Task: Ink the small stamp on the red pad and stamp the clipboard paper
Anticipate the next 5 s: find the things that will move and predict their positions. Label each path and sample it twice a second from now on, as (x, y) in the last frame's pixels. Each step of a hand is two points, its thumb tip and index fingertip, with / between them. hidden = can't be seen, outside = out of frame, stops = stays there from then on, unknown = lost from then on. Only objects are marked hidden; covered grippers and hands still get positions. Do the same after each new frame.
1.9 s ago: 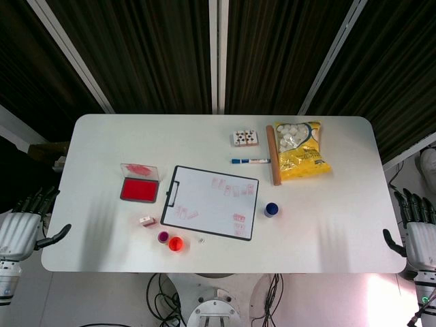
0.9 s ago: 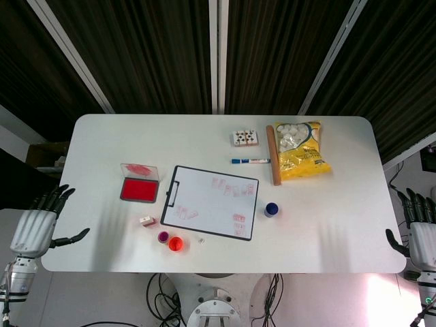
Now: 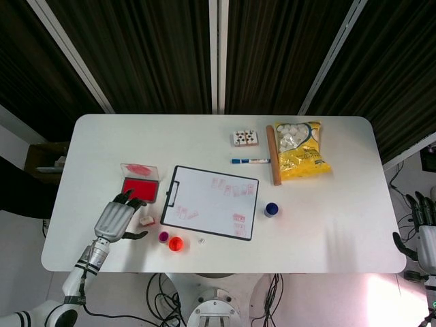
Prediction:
small white and red stamp: (147, 221) (147, 221) (147, 220) (148, 219) (148, 218) (149, 218) (149, 217) (149, 215) (146, 206) (138, 189) (139, 189)
left robot hand: (147, 232)/(146, 204) (138, 226)/(144, 204) (142, 223)/(146, 204) (144, 221)/(148, 204) (147, 220)/(151, 207) (148, 220)/(151, 210) (148, 220)/(149, 212) (148, 218)/(148, 211) (145, 210)/(145, 202) (137, 193)/(137, 185) (139, 191)/(139, 185)

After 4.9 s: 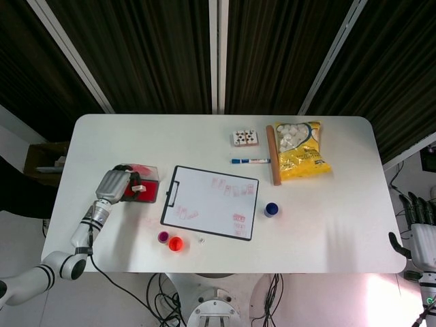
small white and red stamp: (139, 189) (139, 188) (138, 187) (160, 200) (194, 215) (200, 221) (200, 221) (200, 222) (194, 218) (165, 209) (133, 209)
left robot hand: (139, 191)/(139, 185) (139, 191)/(139, 184) (137, 190)/(137, 183) (159, 204)/(160, 196) (194, 218)/(196, 211) (199, 224)/(202, 217) (199, 225)/(202, 217) (199, 225)/(201, 218) (193, 221)/(195, 213) (164, 213)/(165, 205) (132, 212)/(132, 205)
right robot hand: (390, 233)/(400, 196) (390, 233)/(399, 196) (390, 233)/(399, 196) (387, 234)/(395, 197) (390, 235)/(398, 198) (389, 236)/(398, 198) (388, 237)/(397, 199) (388, 237)/(396, 200) (387, 236)/(396, 199) (385, 235)/(394, 198) (382, 235)/(390, 198)

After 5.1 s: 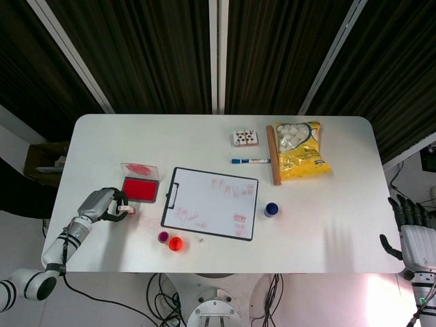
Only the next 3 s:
small white and red stamp: (127, 210) (129, 213) (130, 215) (130, 215) (131, 217) stops
left robot hand: (126, 213)/(126, 205) (129, 216)/(129, 208) (129, 217)/(129, 210) (128, 218)/(129, 211) (127, 218)/(129, 211) (113, 214)/(117, 199) (61, 214)/(43, 181)
right robot hand: (381, 235)/(389, 198) (380, 235)/(387, 198) (381, 236)/(388, 198) (381, 236)/(388, 198) (381, 236)/(388, 198) (384, 234)/(391, 197) (394, 240)/(402, 203)

